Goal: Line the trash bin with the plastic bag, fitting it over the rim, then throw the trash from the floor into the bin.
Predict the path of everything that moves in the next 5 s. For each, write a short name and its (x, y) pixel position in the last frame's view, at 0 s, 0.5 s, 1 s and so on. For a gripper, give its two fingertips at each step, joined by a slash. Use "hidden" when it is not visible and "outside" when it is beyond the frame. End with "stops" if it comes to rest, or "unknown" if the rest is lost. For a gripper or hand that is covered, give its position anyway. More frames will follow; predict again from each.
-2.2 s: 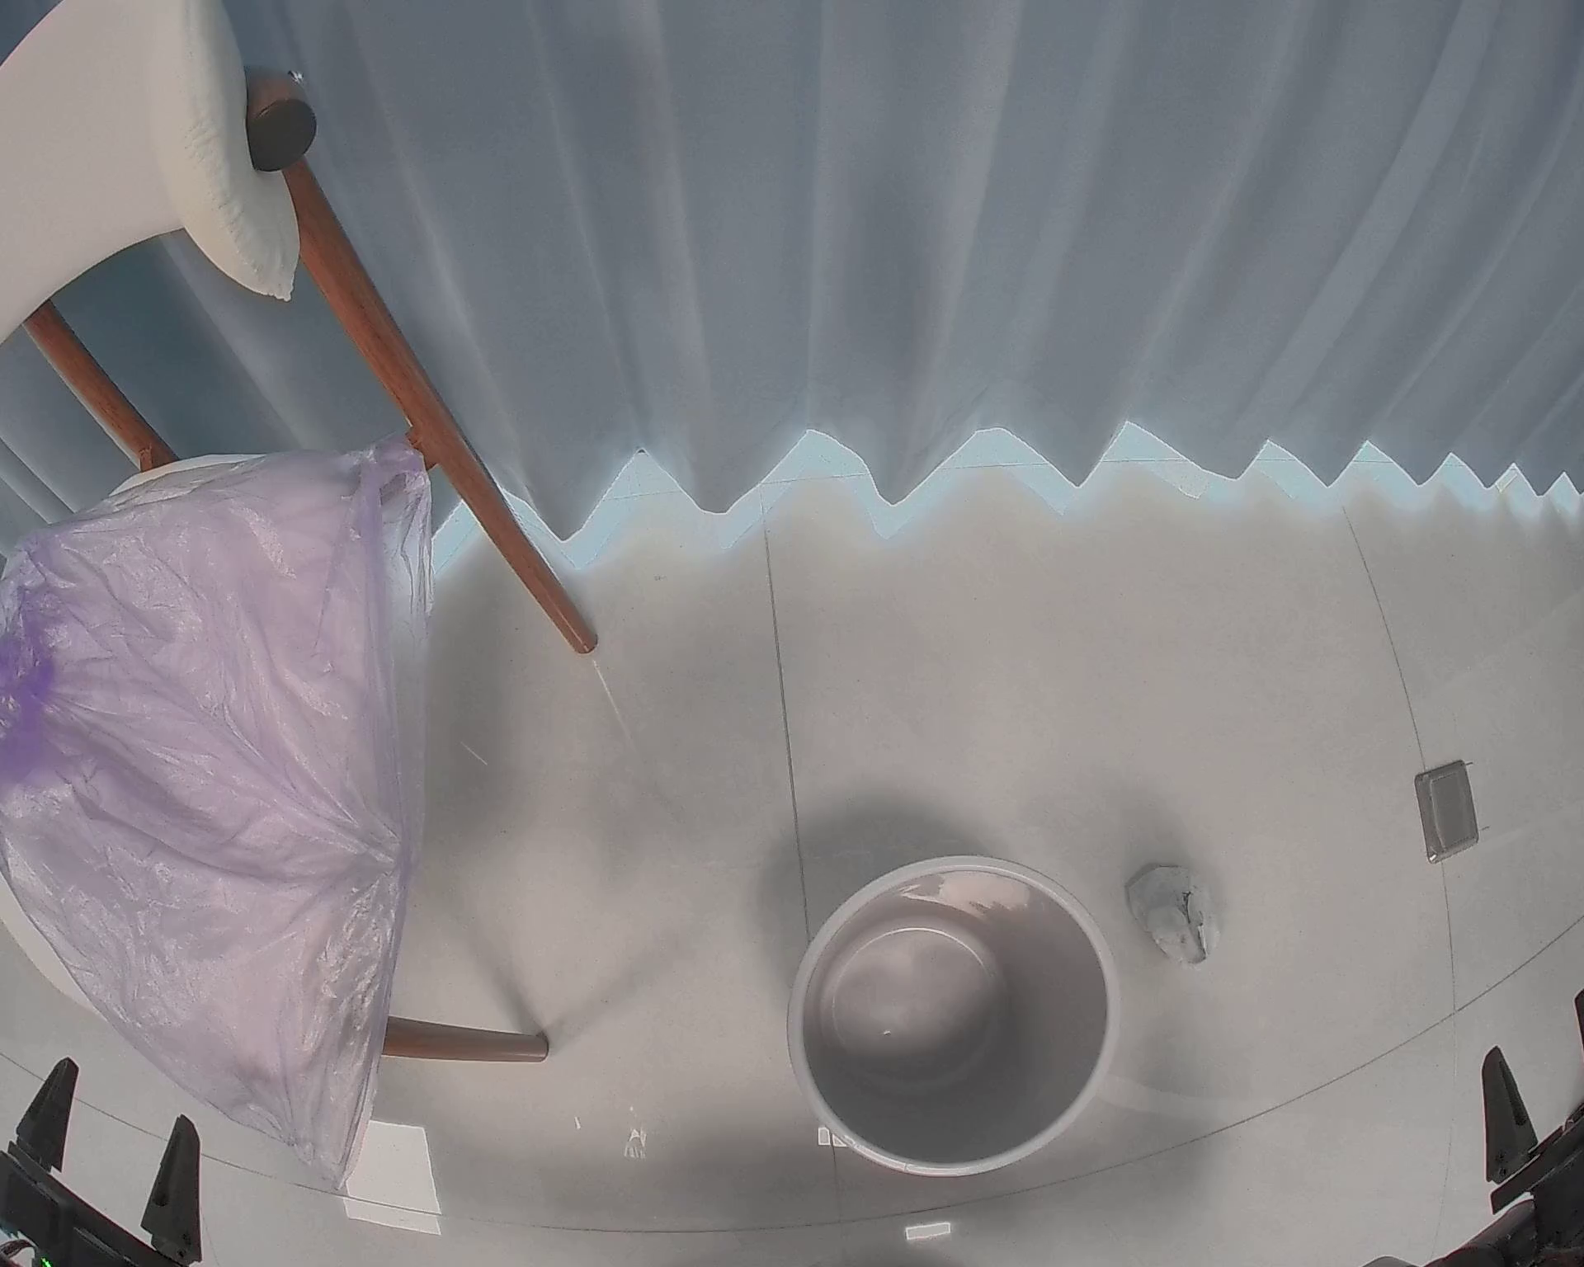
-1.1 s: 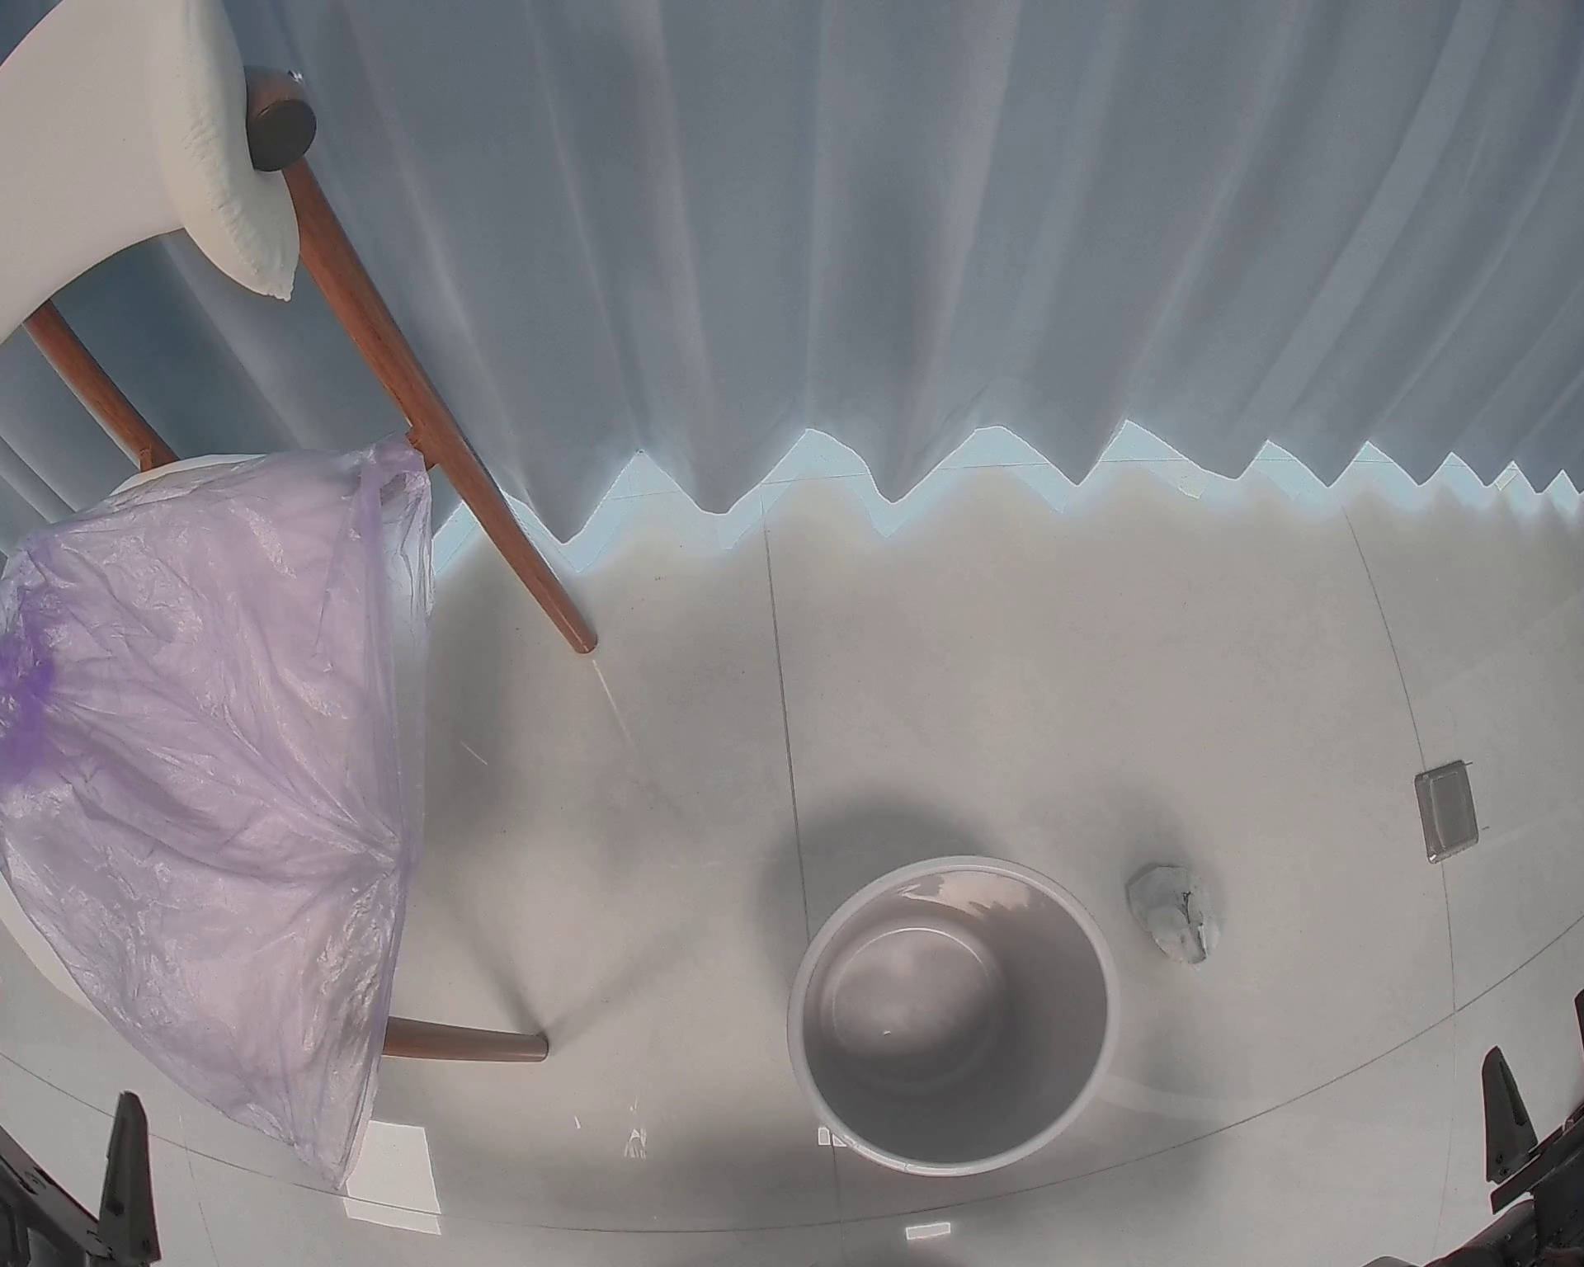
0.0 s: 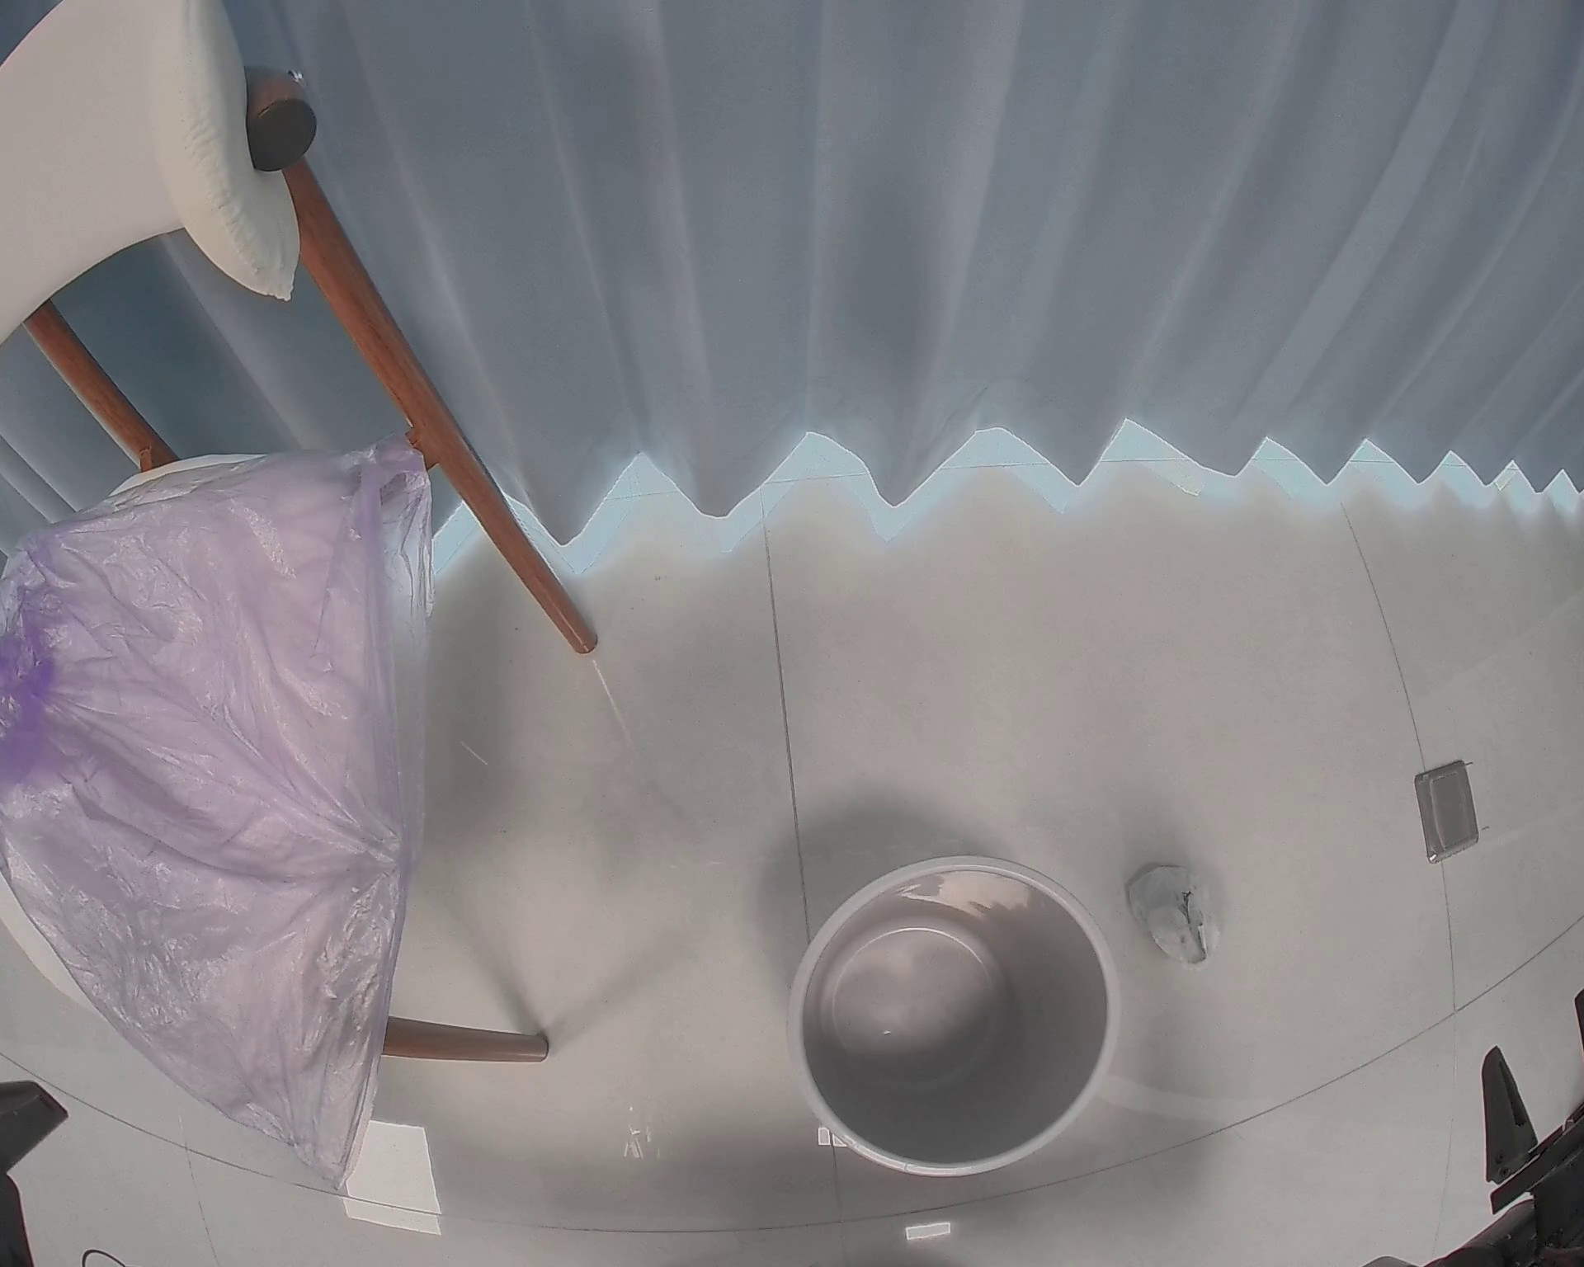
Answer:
robot's left gripper: (46, 1102)/outside (74, 1086)/outside (142, 995)/outside (236, 897)/(102, 1205) (458, 731)/(479, 958) (548, 768)/(735, 950) (367, 588)/(563, 766) (258, 561)/(418, 744) (297, 694)/(455, 827) (274, 750)/(408, 861) (362, 798)/(485, 907)

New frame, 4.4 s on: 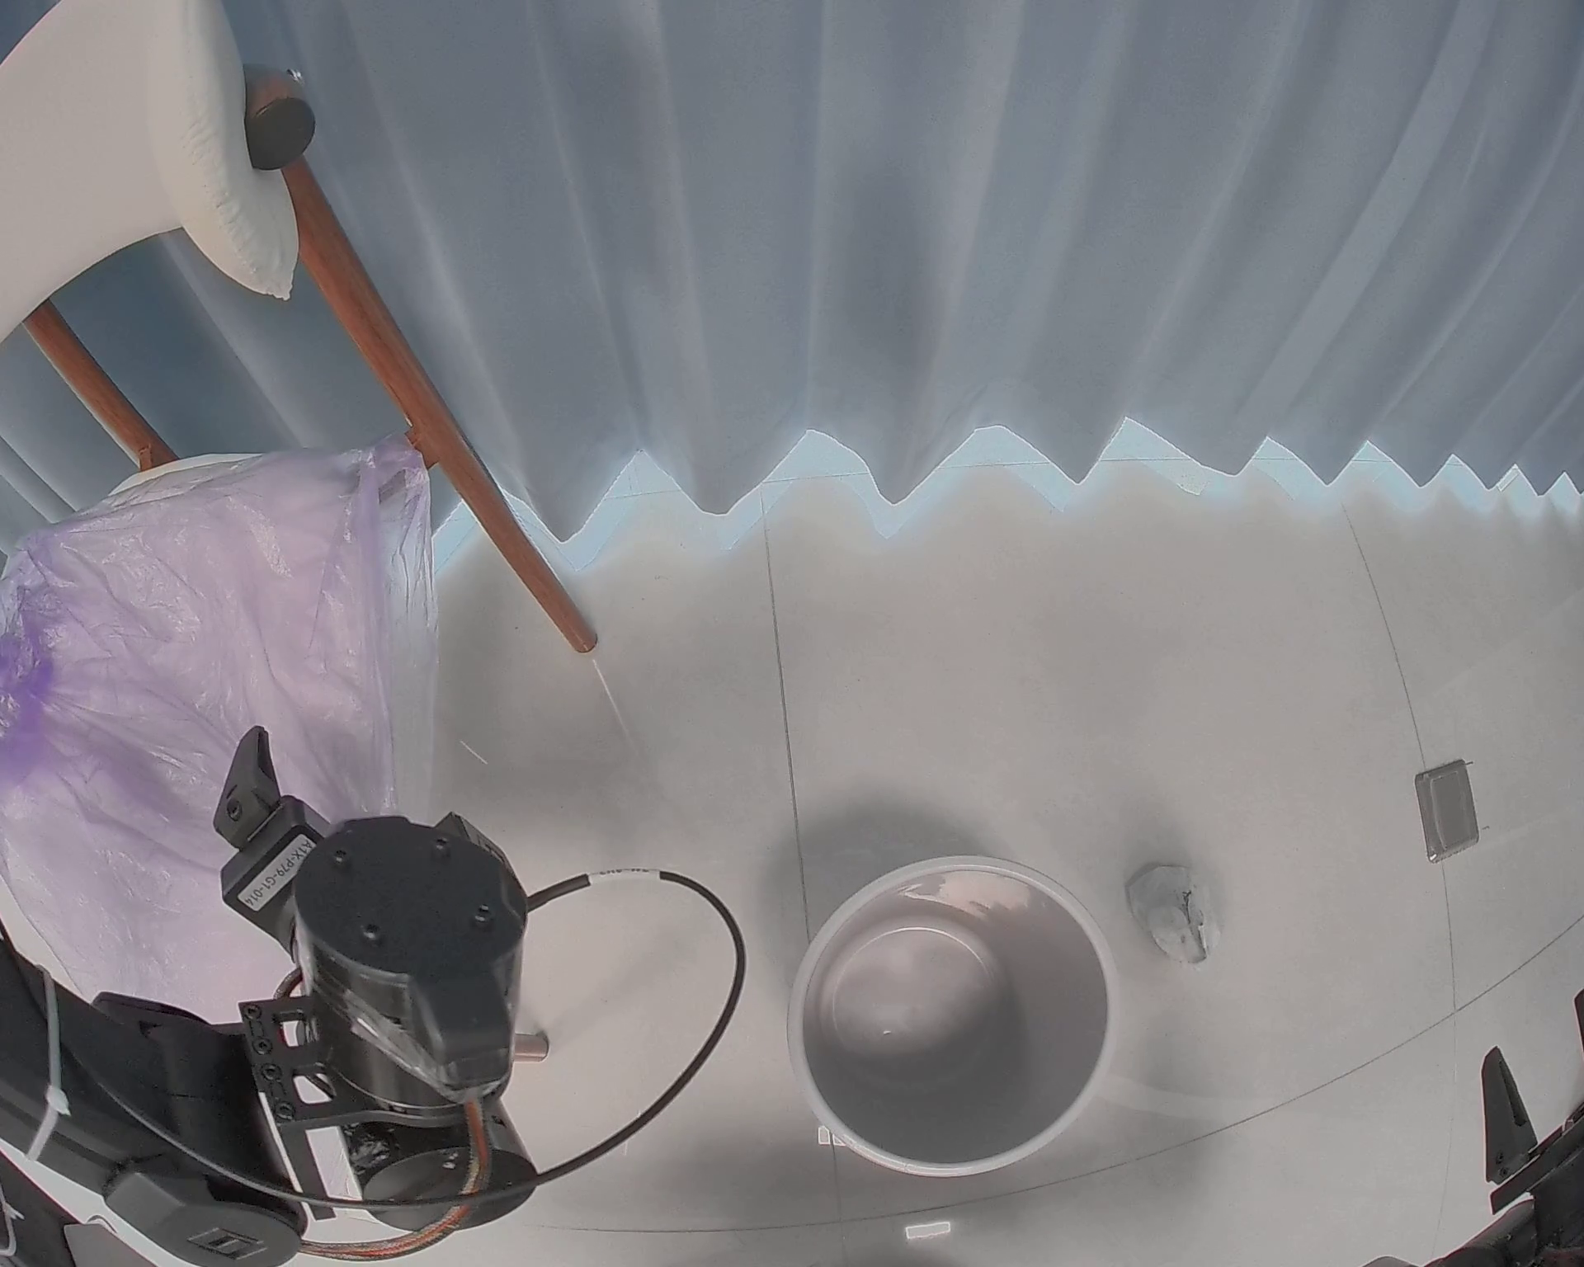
purple plastic bag: (223, 767) (223, 767) (223, 767) (223, 767) (223, 767) (243, 760) (267, 750) (295, 745) (327, 745) (360, 745) (351, 715)
robot's left gripper: (263, 745)/(397, 860) (356, 788)/(484, 897) (336, 792)/(454, 897) (310, 761)/(427, 862) (360, 801)/(370, 810) (419, 779)/(426, 785) (391, 715)/(401, 722) (517, 774)/(528, 782) (578, 888)/(586, 899) (533, 832)/(541, 843) (449, 722)/(453, 726)

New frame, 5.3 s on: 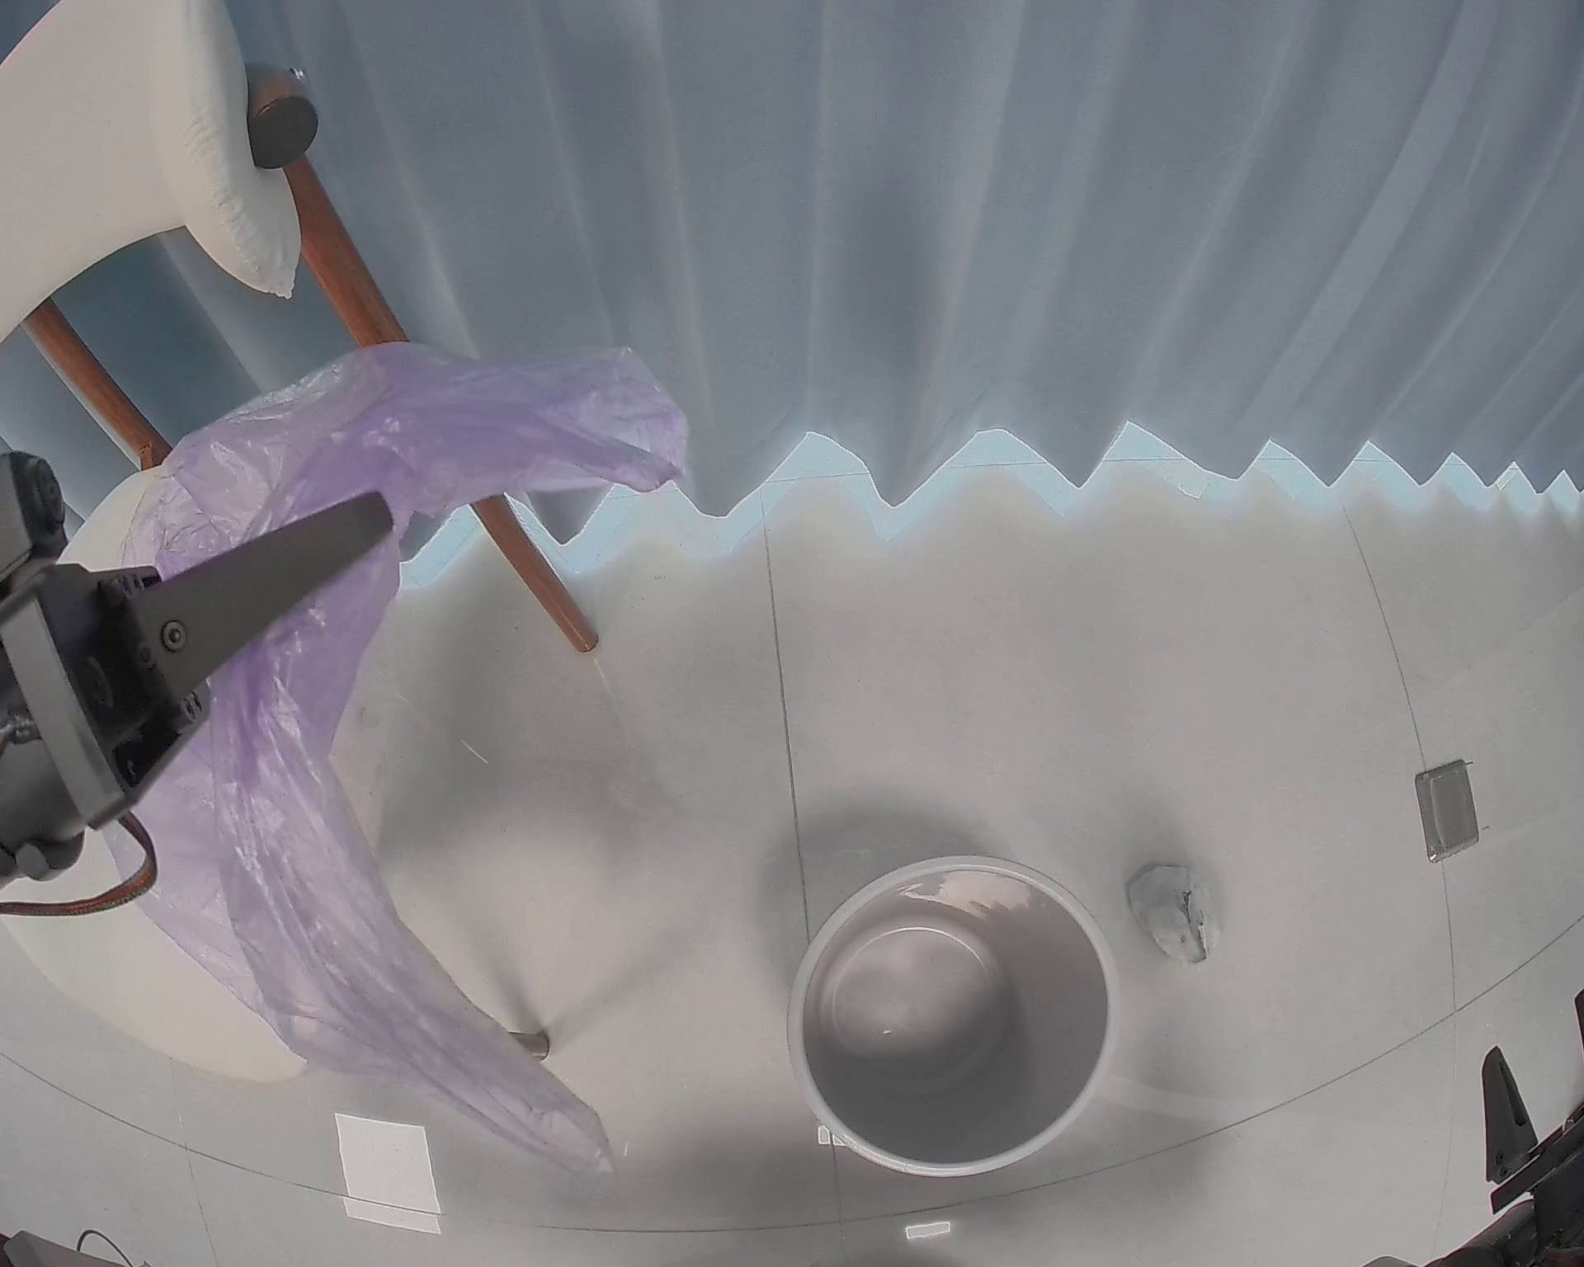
purple plastic bag: (339, 693) (359, 705) (384, 715) (401, 714) (490, 763) (674, 893) (709, 993) (671, 1007) (672, 986) (687, 983) (703, 987)
robot's left gripper: (377, 517)/(376, 516) (439, 605)/(440, 605) (491, 633)/(492, 633) (488, 635)/(489, 636) (484, 978)/(482, 988) (527, 1169)/(525, 1181) (556, 1129)/(557, 1138) (571, 1049)/(574, 1056) (585, 977)/(589, 982) (623, 987)/(628, 992) (678, 974)/(683, 977)

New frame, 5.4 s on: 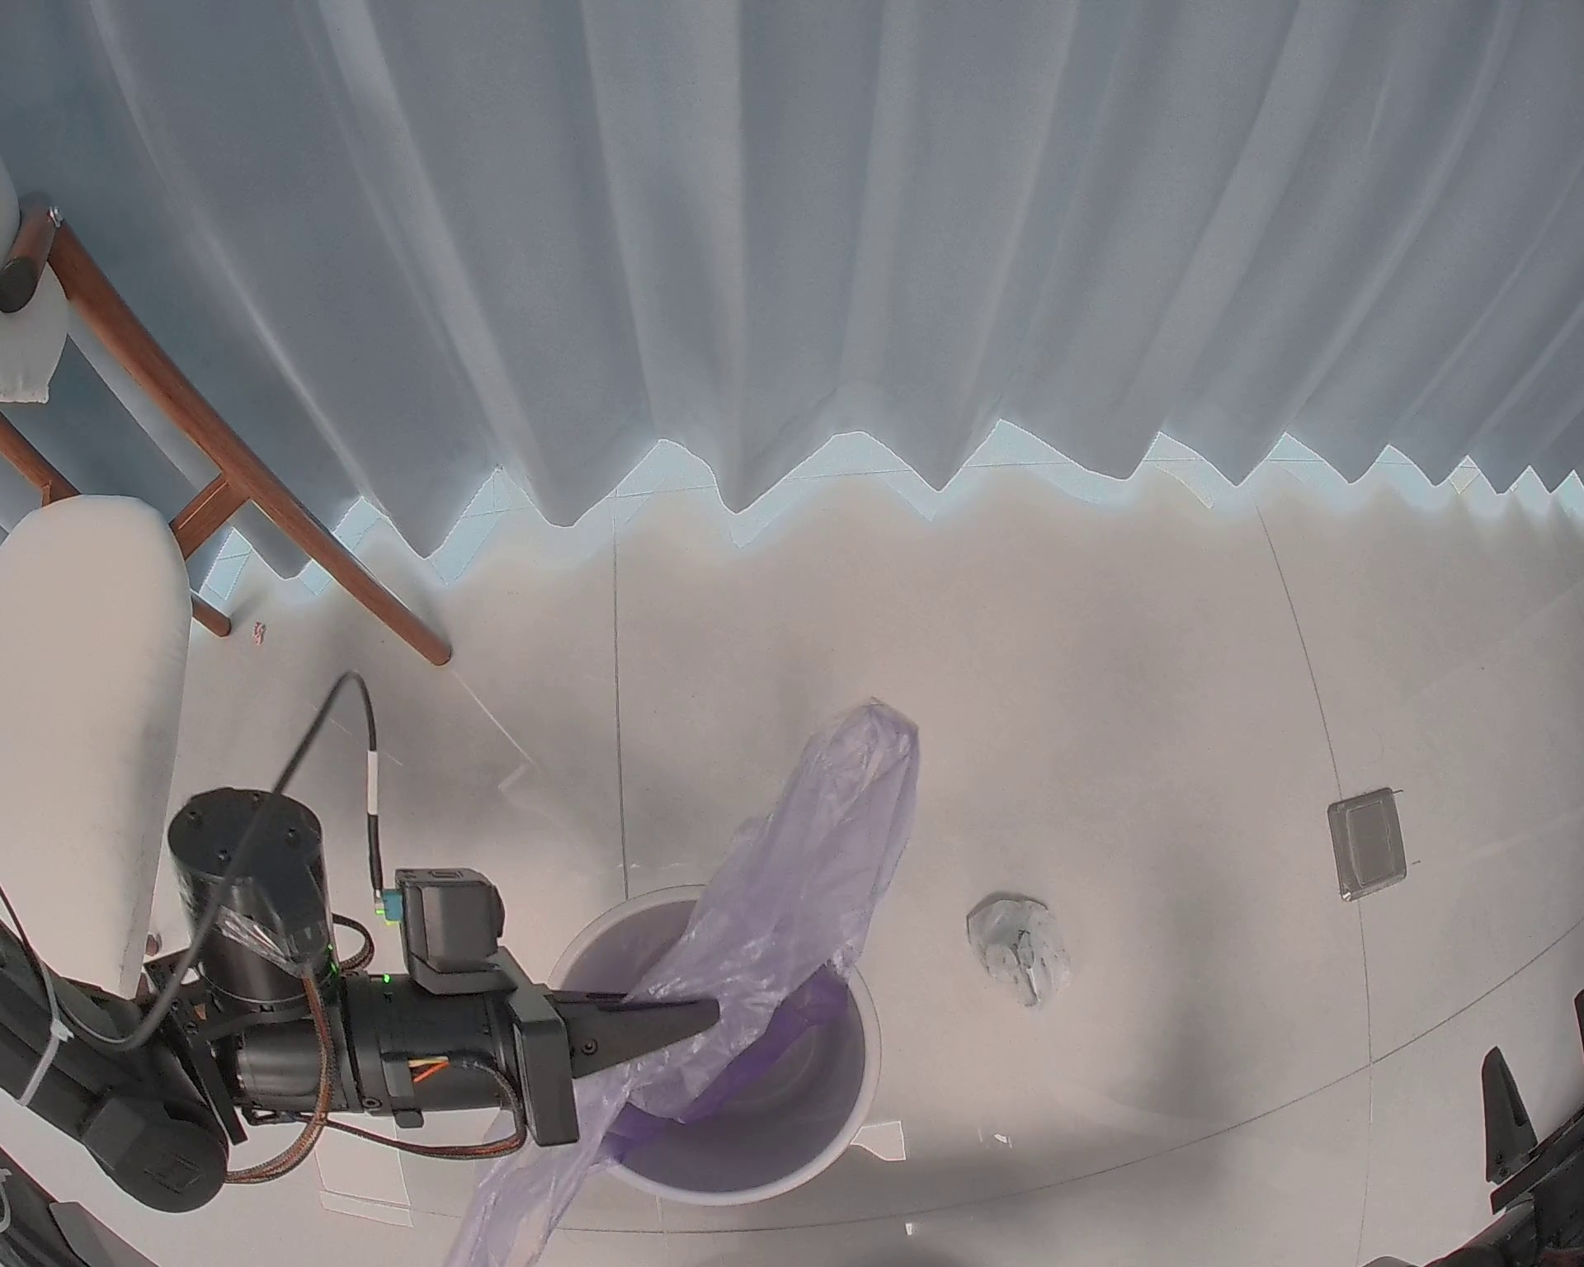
robot's left gripper: (708, 1008)/(714, 1012) (699, 1091)/(703, 1095) (733, 1005)/(739, 1008) (762, 964)/(768, 966) (716, 1072)/(721, 1076) (689, 1078)/(694, 1083) (650, 1028)/(655, 1035) (688, 1063)/(693, 1070) (697, 1110)/(703, 1116) stops
robot's right gripper: (1495, 1056)/(1578, 1004) (1495, 1056)/(1578, 1004) (1495, 1056)/(1578, 1004) (1495, 1056)/(1578, 1004) (1495, 1056)/(1578, 1004) (1494, 1056)/(1578, 1004) (1494, 1057)/(1578, 1003) (1494, 1057)/(1578, 1003) (1490, 1061)/(1578, 1003) outside (1574, 712)/(1576, 761)

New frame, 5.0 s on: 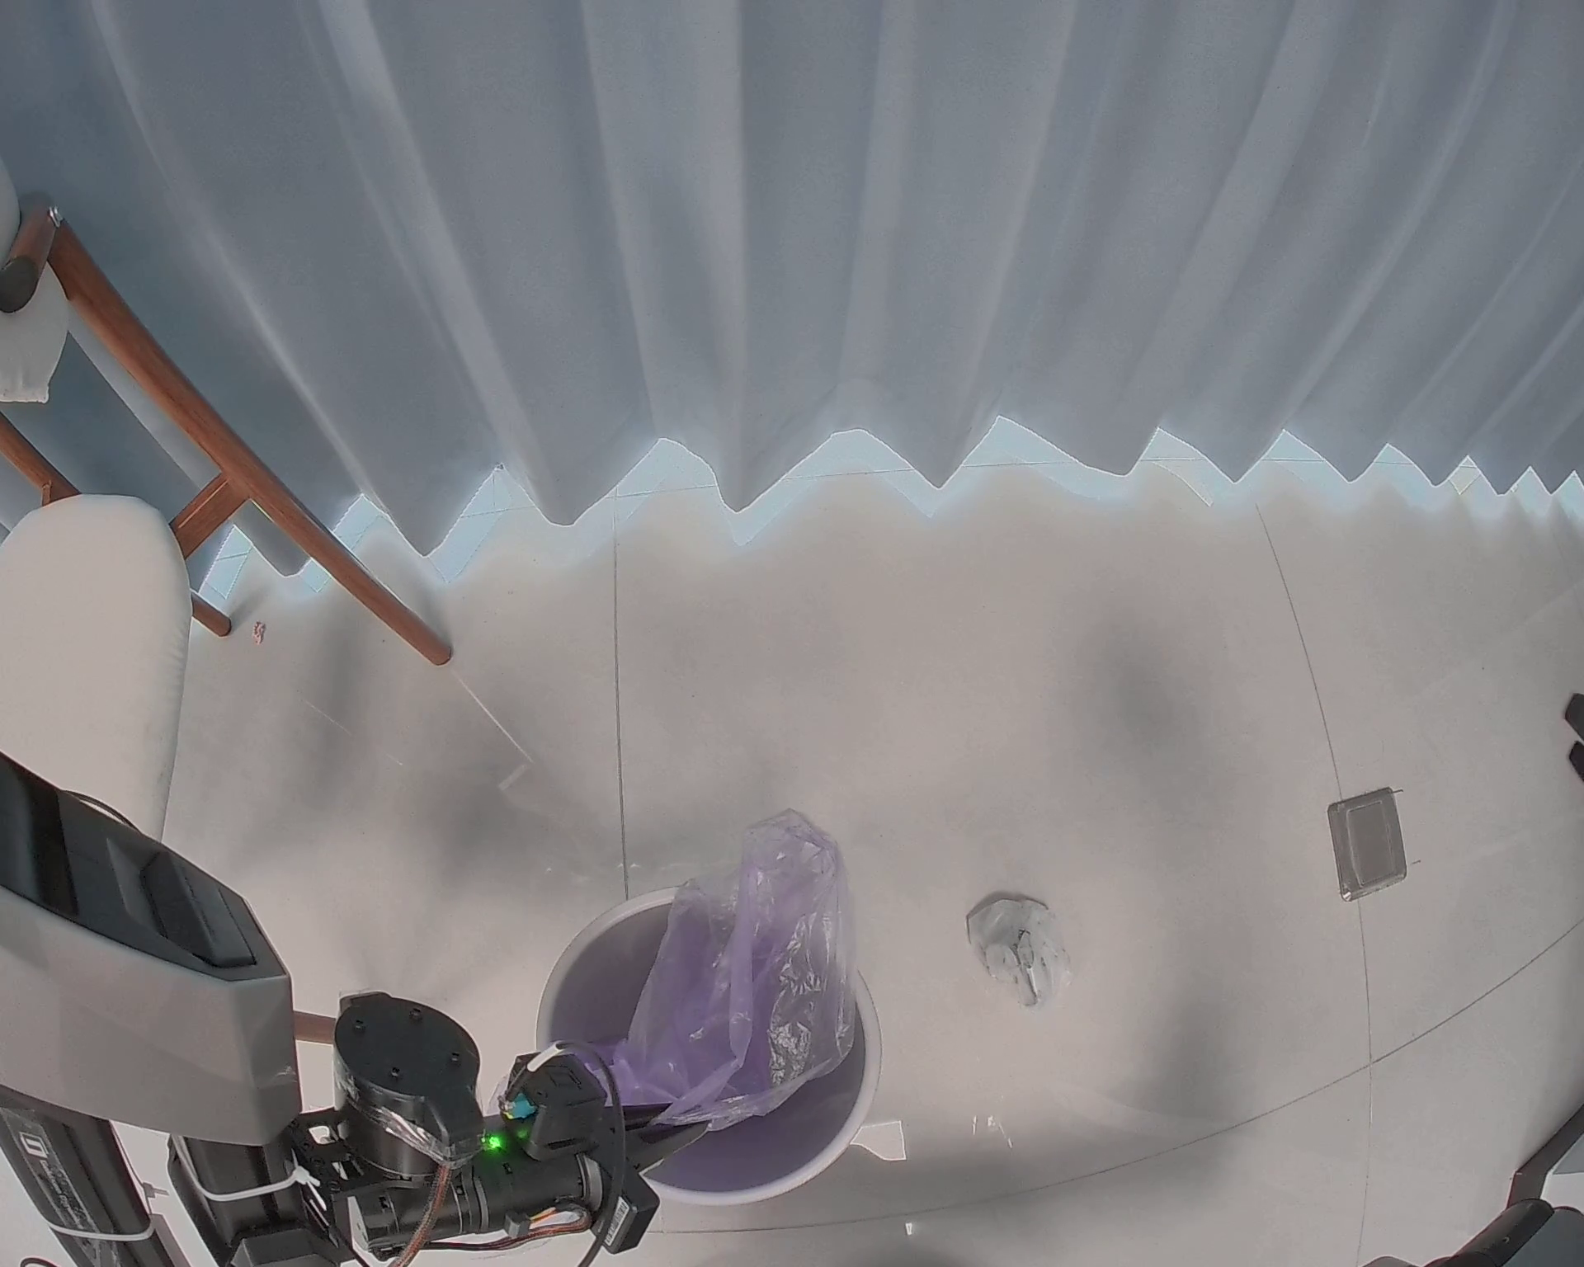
purple plastic bag: (723, 1012) (723, 1012) (723, 1012) (723, 1012) (727, 1009) (738, 1002) (762, 980) (759, 977) (766, 1002) (772, 1028) (761, 1033)
robot's left gripper: (696, 1116)/(702, 1122) (701, 1114)/(706, 1120) (701, 1114)/(706, 1120) (699, 1113)/(705, 1119) (696, 1110)/(701, 1116) (698, 1107)/(704, 1113) (683, 959)/(811, 1057) (638, 860)/(782, 958) (560, 835)/(699, 912) (494, 797)/(636, 874) (321, 881)/(434, 896)
robot's right gripper: (1574, 712)/(1576, 761) (1272, 887)/(1318, 919) (1015, 964)/(1114, 976) (845, 921)/(970, 955) (811, 971)/(842, 976) (852, 932)/(859, 935) (987, 1014)/(994, 1015) (1021, 1122)/(1027, 1120) (980, 1197)/(987, 1193) (1000, 1246)/(1006, 1241) (994, 1241)/(1001, 1236)

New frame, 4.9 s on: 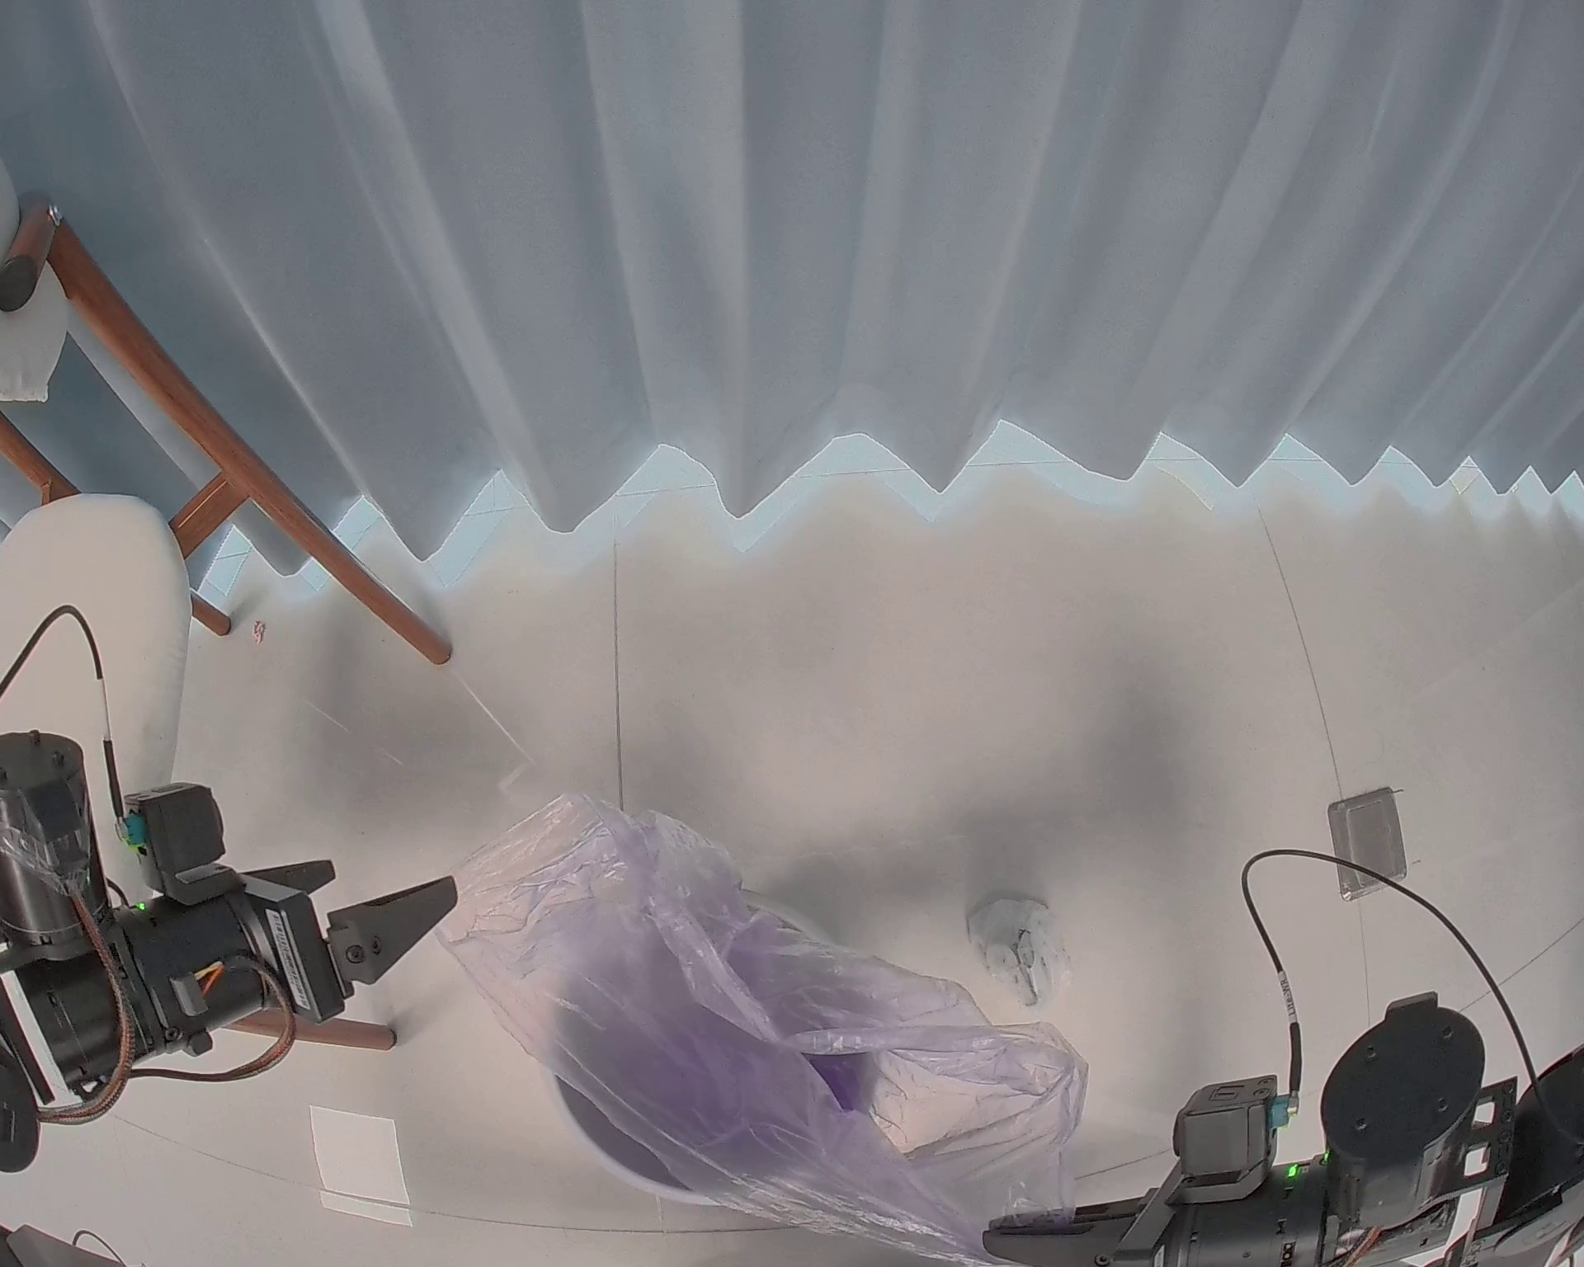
purple plastic bag: (762, 1032) (757, 1036) (757, 1035) (760, 1032) (759, 1024) (739, 998) (720, 973) (710, 989) stops
robot's left gripper: (336, 869)/(451, 891) (355, 910)/(471, 926) (460, 905)/(579, 923) (490, 940)/(607, 950) (531, 937)/(542, 939) (525, 992)/(531, 993) (513, 1029)/(519, 1031) (530, 1103)/(537, 1105) (523, 1113)/(529, 1116) (505, 1105)/(511, 1108) (513, 1062)/(518, 1065)
robot's right gripper: (995, 1242)/(1002, 1236) (992, 1246)/(998, 1241) (981, 1248)/(987, 1242) (975, 1249)/(980, 1243) (976, 1245)/(982, 1239) (945, 1215)/(952, 1210) (874, 1123)/(881, 1121) (877, 1071)/(884, 1070) (884, 1174)/(999, 1135) (920, 1023)/(1019, 1000) (814, 881)/(924, 910)

